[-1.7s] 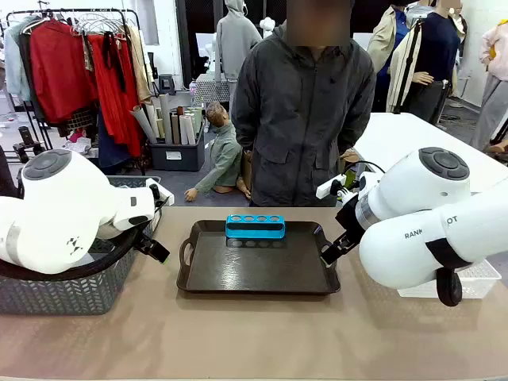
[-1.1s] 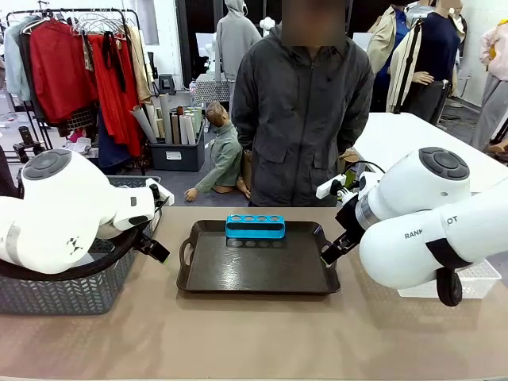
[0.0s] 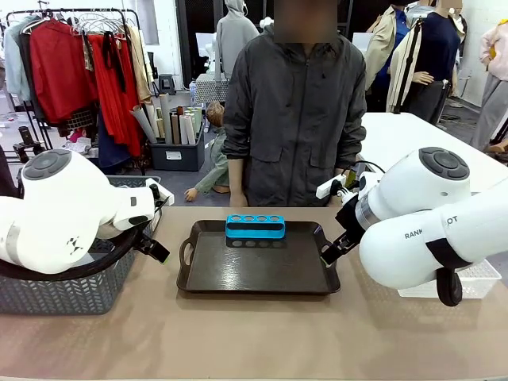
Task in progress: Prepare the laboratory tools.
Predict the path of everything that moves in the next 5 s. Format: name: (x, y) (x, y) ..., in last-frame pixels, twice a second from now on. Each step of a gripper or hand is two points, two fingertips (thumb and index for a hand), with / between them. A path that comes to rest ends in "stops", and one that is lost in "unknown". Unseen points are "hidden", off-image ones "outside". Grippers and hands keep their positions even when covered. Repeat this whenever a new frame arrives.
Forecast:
hand on the left: (246, 213)/(240, 222) (240, 214)/(234, 223) (234, 215)/(228, 224) (228, 216)/(222, 225) (227, 216)/(221, 225) (226, 216)/(221, 225) (226, 216)/(221, 225) (226, 216)/(221, 225) (226, 216)/(220, 225) (226, 215)/(221, 224) (233, 213)/(227, 223)
hand on the right: (329, 216)/(333, 225) (324, 217)/(329, 227) (320, 219)/(324, 228) (316, 220)/(320, 229) (316, 220)/(320, 229) (316, 220)/(320, 229) (316, 220)/(320, 229) (315, 220)/(319, 229) (315, 220)/(319, 229) (315, 219)/(319, 229) (327, 214)/(332, 222)
robot's left gripper: (164, 262)/(139, 245) (164, 262)/(139, 245) (174, 263)/(151, 245) (172, 241)/(154, 217) (173, 245)/(155, 221) (173, 247)/(156, 224) (180, 248)/(168, 231) (174, 208)/(163, 191) (174, 183)/(163, 167) (171, 168)/(159, 153) (170, 163)/(158, 149)
robot's right gripper: (342, 236)/(317, 254) (342, 236)/(317, 254) (328, 243)/(304, 260) (321, 223)/(298, 238) (325, 214)/(303, 228) (325, 214)/(302, 229) (321, 209)/(299, 222) (324, 174)/(305, 183) (340, 146)/(323, 155) (356, 140)/(339, 149) (355, 138)/(339, 146)

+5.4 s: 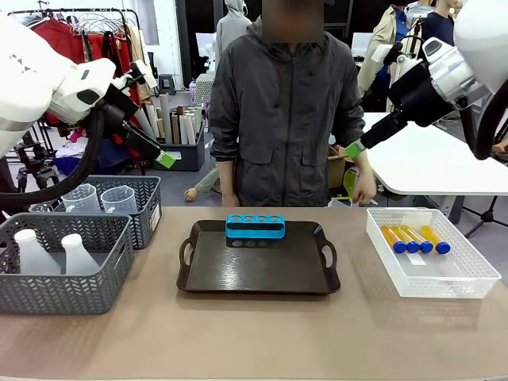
blue-capped tube of yellow liquid: (417, 239) (417, 239) (416, 239) (415, 239) (410, 211) (354, 158) (314, 127) (292, 105) (283, 66) (285, 29) (282, 8)
hand on the right: (354, 201)/(362, 204) (393, 209)/(401, 209) (410, 221)/(423, 224) (413, 237)/(432, 244) (407, 212)/(425, 214) (357, 151)/(362, 157) (316, 120)/(307, 127) (295, 89)/(285, 102) (287, 43)/(277, 59) (290, 6)/(279, 20) (288, 0)/(277, 0)
robot's left gripper: (171, 164)/(159, 149) (171, 164)/(159, 149) (170, 165)/(158, 150) (135, 172)/(117, 159) (112, 192)/(89, 182) (113, 201)/(86, 194) (116, 204)/(89, 197) (121, 212)/(93, 208) (123, 216)/(96, 213) (118, 216)/(103, 214) (112, 212)/(107, 211)

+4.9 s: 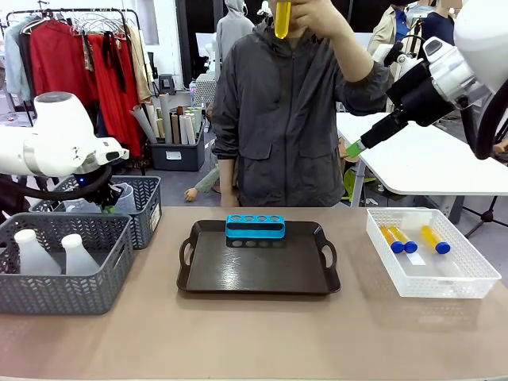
blue-capped tube of yellow liquid: (283, 10) (283, 4) (284, 3) (280, 5) (278, 14) (278, 80) (278, 132) (276, 178) (275, 207) (275, 217) (275, 217)
clear plastic measuring cup: (120, 206) (131, 168) (159, 128) (198, 109) (220, 116) (241, 142) (247, 163) (247, 180) (248, 187) (252, 192) (270, 212)
hand on the left: (235, 213)/(230, 222) (234, 214)/(229, 223) (233, 215)/(227, 224) (231, 215)/(226, 225) (232, 216)/(226, 225) (233, 215)/(227, 224) (234, 212)/(229, 221) (235, 208)/(230, 217) (238, 206)/(233, 215) (243, 203)/(238, 213) (247, 204)/(242, 214)
hand on the right: (289, 0)/(278, 0) (290, 0)/(278, 0) (291, 0)/(279, 0) (287, 0)/(275, 0) (285, 0)/(273, 2) (283, 61)/(272, 56) (281, 114)/(273, 110) (278, 162)/(272, 163) (277, 191)/(274, 194) (282, 201)/(291, 207) (341, 210)/(348, 220)
robot's left gripper: (112, 215)/(107, 214) (117, 181)/(112, 180) (151, 123)/(147, 121) (183, 110)/(180, 107) (198, 118)/(196, 115) (220, 142)/(218, 140) (230, 180)/(229, 177) (228, 188)/(227, 186) (226, 186)/(225, 184) (227, 187)/(226, 185) (249, 210)/(249, 207)

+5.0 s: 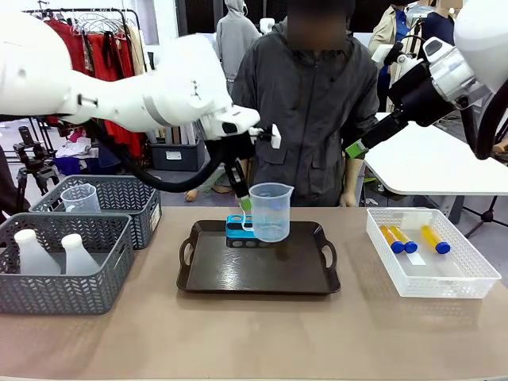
blue-capped tube of yellow liquid: (402, 239) (402, 239) (404, 239) (408, 240) (405, 216) (310, 137) (289, 79) (290, 33) (294, 2) hidden (293, 5)
clear plastic measuring cup: (270, 212) (285, 232) (290, 244) stops
hand on the left: (247, 204)/(242, 214) outside outside outside (239, 208)/(234, 217) (237, 209)/(233, 218) (237, 210)/(233, 219) stops
hand on the right: (341, 210)/(348, 220) (349, 187)/(360, 199) (387, 206)/(401, 211) (402, 240)/(421, 245) (401, 217)/(419, 217) (314, 130)/(312, 125) (294, 67)/(286, 60) (297, 19)/(288, 17) (304, 0)/(294, 0) outside (302, 0)/(291, 0)
robot's left gripper: (249, 210)/(249, 207) (267, 233)/(266, 229) (269, 245)/(269, 242) (268, 249)/(268, 237) (267, 239)/(265, 217) (258, 227)/(257, 204) (232, 187)/(225, 165) (177, 155)/(156, 137) (129, 131)/(98, 115) (76, 144)/(39, 133) (60, 189)/(26, 180)

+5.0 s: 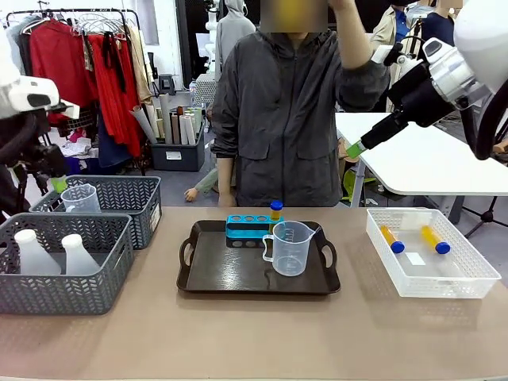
blue-capped tube of yellow liquid: (293, 5) (276, 84) (263, 168) (261, 194) (262, 206) (262, 217) stops
hand on the left: (234, 210)/(229, 220) (235, 206)/(230, 216) (236, 205)/(231, 214) (239, 204)/(235, 214) (243, 203)/(238, 213) (247, 202)/(242, 213) stops
hand on the right: (302, 0)/(291, 0) (282, 68)/(273, 62) (267, 154)/(260, 153) (285, 183)/(282, 186) (312, 196)/(312, 203) (338, 210)/(343, 220) (339, 215)/(343, 224) (341, 214)/(345, 225) (343, 206)/(349, 218) (371, 177)/(370, 182) (418, 231)/(436, 237)
robot's left gripper: (60, 189)/(26, 180) (62, 210)/(28, 201) (60, 208)/(26, 199) (51, 219)/(17, 209) (41, 227)/(4, 220) (36, 239)/outside (39, 245)/(1, 241) (35, 250)/(12, 248) (26, 250)/(22, 249) (31, 250)/(18, 249) (43, 244)/(13, 241)

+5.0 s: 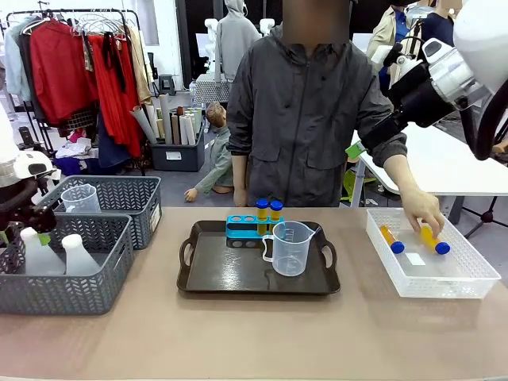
blue-capped tube of yellow liquid: (435, 240) (430, 240) (425, 239) (420, 238) (420, 233) (390, 194) (310, 118) (279, 77) (274, 18) (277, 2) (276, 2)
white plastic conical flask: (41, 257) (41, 257) (40, 254) (39, 222) (45, 165) (61, 117) (70, 100) (75, 102) (133, 101) (190, 116) (214, 143)
hand on the left: (248, 206)/(243, 215) (248, 205)/(243, 214) (247, 205)/(242, 215) (247, 206)/(243, 215) (247, 205)/(242, 215) (240, 205)/(236, 214) (231, 209)/(226, 218) (227, 211)/(222, 221) (225, 214)/(219, 224) stops
hand on the right: (418, 231)/(436, 237) (421, 239)/(444, 243) (420, 240)/(437, 248) (415, 240)/(433, 246) (413, 234)/(435, 239) (385, 189)/(402, 195) (313, 106)/(312, 112) (283, 60)/(276, 62) (278, 0)/(268, 8) (284, 0)/(273, 0) (283, 0)/(272, 0)
robot's left gripper: (43, 244)/(13, 241) (46, 243)/(18, 241) (42, 243)/(26, 242) (41, 216)/(24, 215) (44, 150)/(27, 146) (67, 98)/(51, 92) (73, 85)/(57, 78) (76, 87)/(60, 80) (136, 86)/(124, 78) (195, 105)/(187, 96) (216, 129)/(209, 120)

